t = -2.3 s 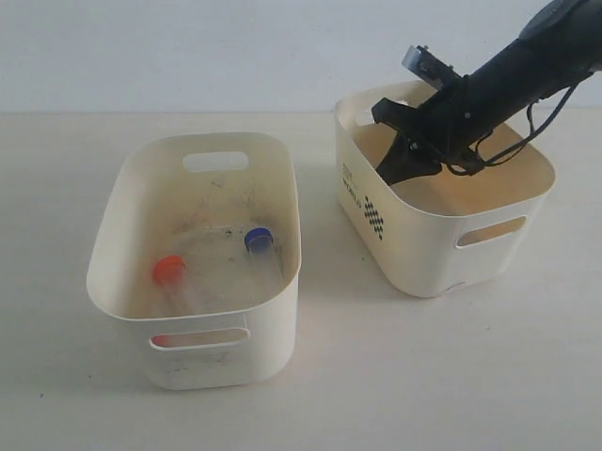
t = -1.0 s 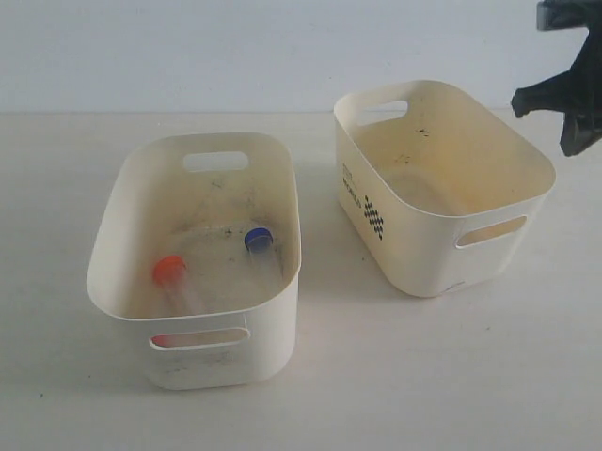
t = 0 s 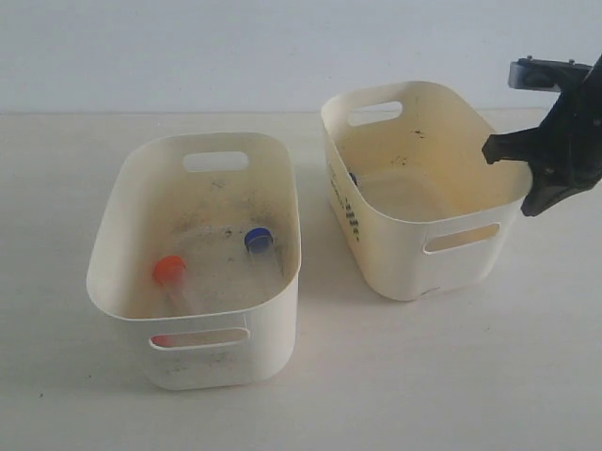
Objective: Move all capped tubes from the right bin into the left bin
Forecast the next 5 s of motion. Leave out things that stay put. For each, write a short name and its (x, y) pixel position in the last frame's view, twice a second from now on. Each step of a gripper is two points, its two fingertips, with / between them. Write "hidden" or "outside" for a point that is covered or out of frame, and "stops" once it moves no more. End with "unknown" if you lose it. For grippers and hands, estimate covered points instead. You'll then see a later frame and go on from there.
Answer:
cream bin with checkered print: (423, 190) (408, 195) (413, 195) (413, 195) (413, 195) (412, 195) stops
blue-capped clear tube: (356, 201) (345, 204) (346, 202) (346, 202) (346, 202) (346, 202) (345, 202) (344, 202) (344, 203) (344, 203) (350, 197)
robot's right gripper: (524, 201)/(524, 201) (499, 217)/(500, 217) (360, 112)/(361, 112) (347, 164)/(350, 166) (346, 174)/(369, 190) (330, 187)/(362, 208) (330, 191)/(370, 214) (325, 196)/(367, 215) (325, 210)/(363, 224) (331, 213)/(352, 221) (330, 213)/(350, 221)

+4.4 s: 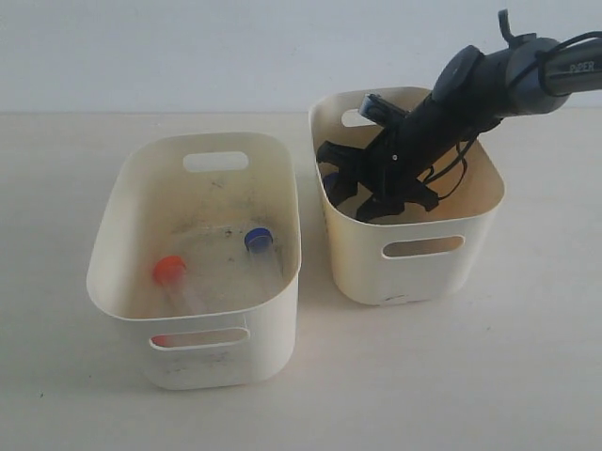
blue-capped clear tube: (343, 204) (349, 198) (354, 192) (359, 155) (380, 74) (253, 126) (228, 239) (233, 295) stops
robot's right gripper: (330, 210)/(360, 221) (330, 213)/(350, 221) (338, 200)/(358, 206) (348, 159)/(369, 165) (371, 44)/(397, 55) (229, 113)/(264, 126) (174, 172)/(238, 188) (310, 263)/(311, 263) (342, 327)/(343, 327) (426, 225)/(427, 225) outside

